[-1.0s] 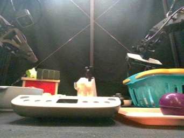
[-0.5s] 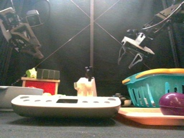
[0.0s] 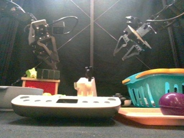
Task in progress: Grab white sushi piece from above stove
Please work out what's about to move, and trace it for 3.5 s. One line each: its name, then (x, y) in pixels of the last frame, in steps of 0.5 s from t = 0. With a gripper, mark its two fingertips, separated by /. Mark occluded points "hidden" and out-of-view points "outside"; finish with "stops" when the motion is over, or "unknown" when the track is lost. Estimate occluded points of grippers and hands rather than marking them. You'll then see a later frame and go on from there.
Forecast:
dark green block-shaped toy: (48, 74) (48, 74) (48, 74) (48, 74) (47, 74) (45, 74) (43, 74) (43, 73)
left gripper: (58, 62)/(55, 69) (67, 84)/(61, 86) (69, 92)/(62, 93) (70, 100)/(63, 100) (70, 101)/(62, 100) (68, 102)/(62, 102) (67, 104)/(63, 103) (66, 102)/(63, 102)
right gripper: (114, 56)/(123, 60) (118, 58)/(127, 62) (119, 59)/(128, 63) (120, 59)/(129, 63) stops

